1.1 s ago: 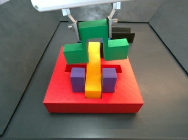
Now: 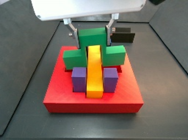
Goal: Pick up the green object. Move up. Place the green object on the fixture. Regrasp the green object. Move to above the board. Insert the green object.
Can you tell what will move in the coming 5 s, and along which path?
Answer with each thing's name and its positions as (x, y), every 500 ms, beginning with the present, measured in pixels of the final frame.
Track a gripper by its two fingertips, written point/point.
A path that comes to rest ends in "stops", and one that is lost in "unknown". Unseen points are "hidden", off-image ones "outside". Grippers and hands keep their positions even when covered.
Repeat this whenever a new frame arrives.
green bridge-shaped block: (94, 50) (93, 55) (94, 55) (93, 55) (95, 54) (95, 53) (94, 54) (94, 54) stops
gripper: (100, 44)/(85, 45) (100, 49)/(85, 51) (101, 50)/(86, 51) (100, 51)/(85, 52) (102, 49)/(87, 50) (103, 48)/(88, 48) (103, 48)/(88, 49) (101, 48)/(87, 49) stops

